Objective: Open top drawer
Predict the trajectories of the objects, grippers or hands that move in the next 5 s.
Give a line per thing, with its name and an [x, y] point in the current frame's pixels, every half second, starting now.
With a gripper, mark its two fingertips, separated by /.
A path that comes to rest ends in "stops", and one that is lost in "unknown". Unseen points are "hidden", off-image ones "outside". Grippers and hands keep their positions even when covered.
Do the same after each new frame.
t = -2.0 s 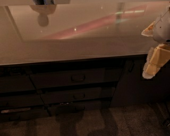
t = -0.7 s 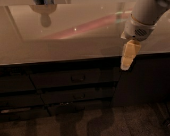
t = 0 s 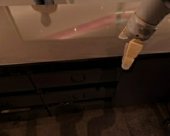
robot gripper: [119, 37]/[125, 68] [114, 35]/[125, 66] [110, 37]/[123, 68] [108, 42]/[121, 74] [106, 49]/[119, 80] [105, 55]/[118, 85] [106, 59]/[117, 85] [105, 61]/[117, 87] [104, 67]/[116, 95] [103, 67]/[114, 95] [103, 68]/[113, 95]

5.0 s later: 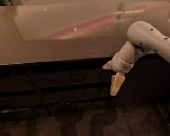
robot gripper: [103, 68]/[113, 95] [103, 68]/[113, 96] [102, 67]/[113, 98] [101, 66]/[112, 97] [102, 66]/[111, 97] [105, 67]/[112, 96] [105, 68]/[113, 96] [106, 67]/[113, 94] [107, 66]/[113, 92] [107, 68]/[113, 92] [107, 68]/[113, 92]

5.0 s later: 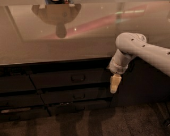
robot gripper: [107, 68]/[113, 92] [107, 67]/[114, 93] [108, 68]/[115, 93] [108, 69]/[115, 93] [109, 69]/[115, 94] [111, 69]/[116, 93] [114, 66]/[119, 89] [115, 67]/[119, 89] [115, 69]/[118, 88] [116, 71]/[117, 82] [116, 74]/[116, 76]

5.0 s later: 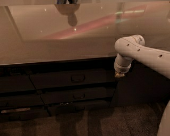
dark drawer with metal handle: [76, 78] [76, 78] [76, 79] [76, 80] [76, 82] [76, 83] [76, 84] [77, 84] [77, 85] [77, 86] [76, 88]
robot gripper: [116, 74]/[116, 76] [116, 74]/[116, 77] [116, 75]/[117, 78] [115, 78]/[116, 80] [115, 78]/[116, 80] [115, 78]/[116, 80] [116, 79]/[117, 82] [116, 79]/[117, 82] [117, 81]/[117, 83] [117, 83]/[118, 86] [116, 87]/[117, 90]

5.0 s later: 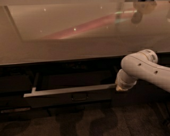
robot gripper: [116, 87]/[117, 90] [116, 87]/[117, 90] [116, 88]/[117, 91] [117, 86]/[118, 89] [117, 85]/[118, 88] [118, 82]/[119, 85] [122, 75]/[122, 78] [121, 75]/[122, 78] [122, 76]/[123, 79] [123, 77]/[124, 80] [114, 75]/[116, 77]

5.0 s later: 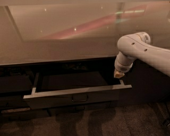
dark drawer with metal handle: [77, 88] [77, 88] [77, 88] [77, 88] [77, 88] [77, 91] [78, 99] [79, 100] [79, 102] [79, 103] [79, 104]
green chip bag: [75, 64] [75, 64] [75, 64] [75, 64] [75, 64] [76, 67] [76, 76] [77, 77] [77, 78] [77, 79] [77, 80]
robot gripper: [114, 75]/[116, 77] [114, 76]/[115, 79] [111, 82]/[113, 85] [111, 82]/[113, 85] [111, 82]/[113, 85] [111, 80]/[113, 87] [110, 74]/[114, 96] [111, 80]/[115, 102] [110, 84]/[114, 107] [109, 88]/[114, 111] [107, 92]/[113, 115]

